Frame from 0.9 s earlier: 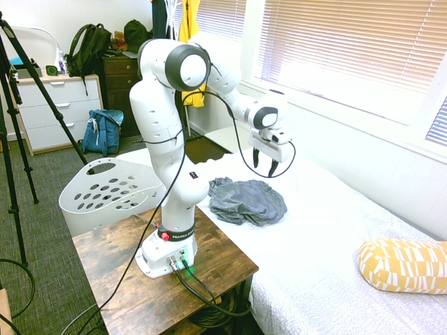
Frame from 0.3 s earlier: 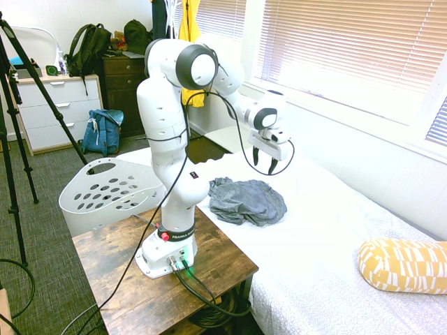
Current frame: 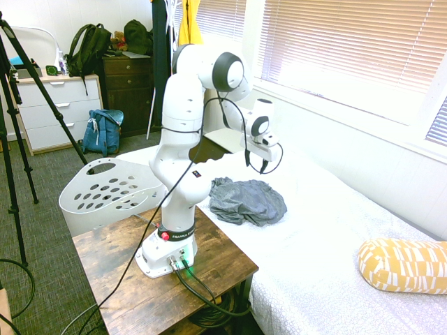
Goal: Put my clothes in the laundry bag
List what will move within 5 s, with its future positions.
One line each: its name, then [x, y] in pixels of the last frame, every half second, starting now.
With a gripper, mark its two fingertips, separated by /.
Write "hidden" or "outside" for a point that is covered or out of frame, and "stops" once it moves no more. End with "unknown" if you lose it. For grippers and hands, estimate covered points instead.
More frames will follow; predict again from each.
gray shirt: [247, 202] [247, 202] [247, 202] [246, 202] [246, 202] [244, 202] [233, 192] [215, 171] [197, 151] [146, 143] [107, 165]
gripper: [260, 174]/[248, 167] [248, 193]/[238, 185] [244, 212]/[233, 205] [239, 215]/[228, 208] [238, 216]/[230, 209] [234, 216]/[230, 212] [229, 212]/[228, 211] [230, 180]/[229, 179] [203, 129]/[202, 128] [145, 111]/[144, 111] [100, 133]/[98, 132]

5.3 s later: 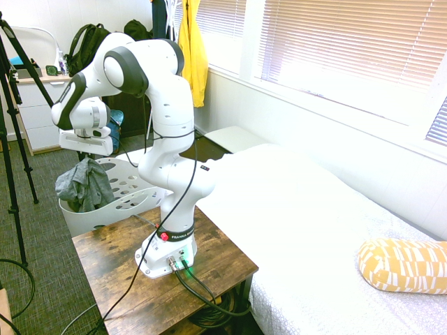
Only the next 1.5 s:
gripper: [90, 167]/[89, 167] [95, 171]/[93, 170] [127, 163]/[117, 161] [201, 158]/[188, 153]

